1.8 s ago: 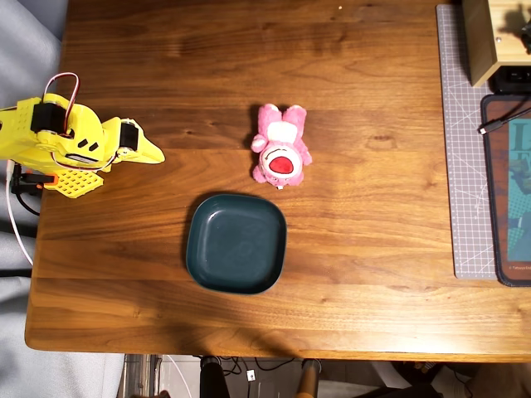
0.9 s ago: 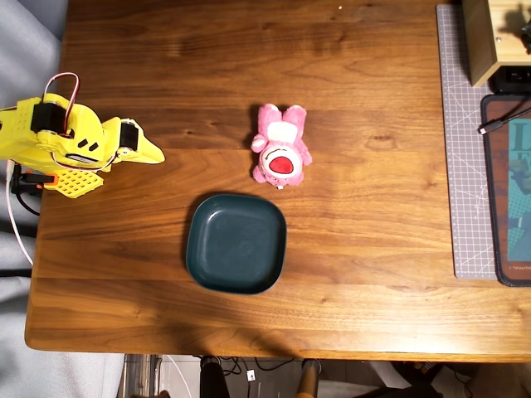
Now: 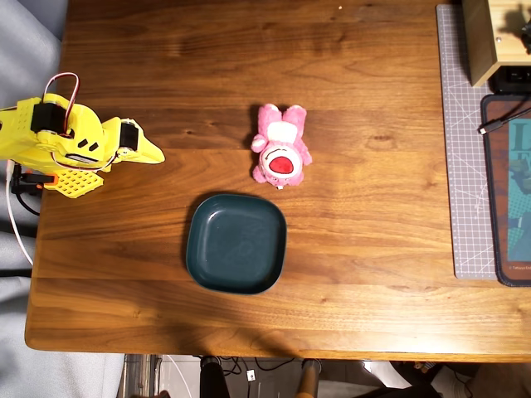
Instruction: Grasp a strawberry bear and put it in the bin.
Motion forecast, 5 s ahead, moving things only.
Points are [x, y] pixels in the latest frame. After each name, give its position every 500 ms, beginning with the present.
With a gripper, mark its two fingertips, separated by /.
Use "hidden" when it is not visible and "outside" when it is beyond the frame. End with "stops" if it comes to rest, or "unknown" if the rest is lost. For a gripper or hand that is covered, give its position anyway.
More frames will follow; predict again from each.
yellow robot gripper: [163, 158]/[161, 161] [163, 158]/[161, 161] [163, 158]/[161, 161] [164, 157]/[162, 159] [173, 138]/[168, 143] [233, 119]/[210, 127] [284, 111]/[244, 123] [307, 127]/[258, 138] [305, 142]/[260, 147] stops

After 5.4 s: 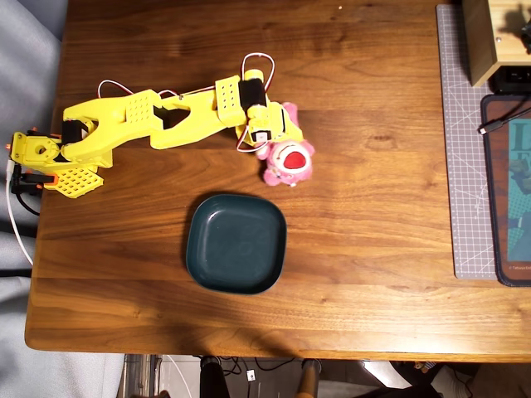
pink plush bear: [284, 144] [272, 148] [275, 183] [258, 232] [246, 247] [241, 240] [239, 241] [253, 244] [290, 253] stops
yellow robot gripper: [301, 139]/[259, 144] [280, 143]/[261, 145] [286, 179]/[268, 177] [271, 230]/[252, 224] [261, 246]/[241, 240] [256, 240]/[236, 233] [256, 242]/[232, 233] [267, 246]/[231, 232] [269, 249]/[229, 233] [241, 229]/[210, 218] [145, 152]/[125, 149]

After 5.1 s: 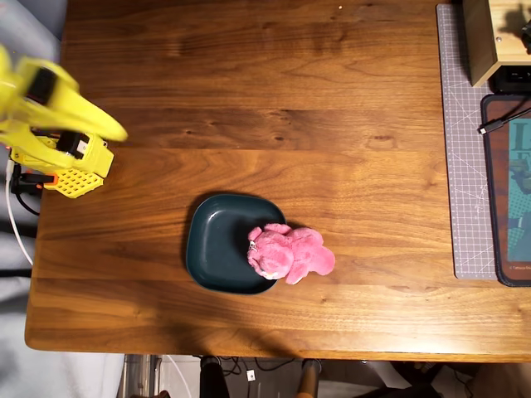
yellow robot gripper: [126, 137]/[108, 135] [136, 138]/[131, 140] [158, 144]/[150, 149] [163, 155]/[159, 158] [164, 157]/[160, 160] stops

